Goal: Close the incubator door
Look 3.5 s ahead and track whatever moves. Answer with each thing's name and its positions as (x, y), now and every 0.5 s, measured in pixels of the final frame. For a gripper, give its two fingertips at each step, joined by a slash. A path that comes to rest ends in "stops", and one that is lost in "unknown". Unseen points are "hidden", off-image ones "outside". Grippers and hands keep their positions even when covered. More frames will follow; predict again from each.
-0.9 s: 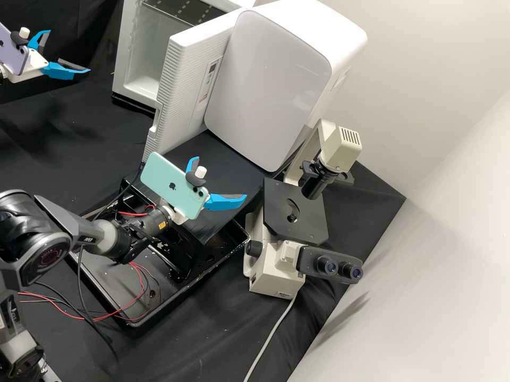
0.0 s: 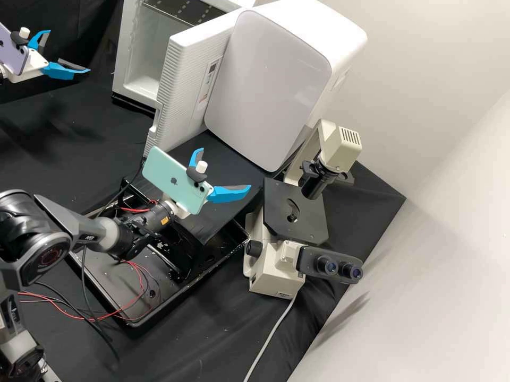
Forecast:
white ribbed incubator door: (191, 84) (191, 84) (191, 84) (186, 80) (177, 73) (167, 66) (169, 57) (169, 57)
right gripper: (203, 148)/(251, 185) (216, 109)/(257, 133) (223, 81)/(255, 95) (221, 65)/(244, 74) (215, 52)/(230, 58) (210, 38)/(215, 41) (210, 31)/(216, 33) (217, 44)/(222, 45)

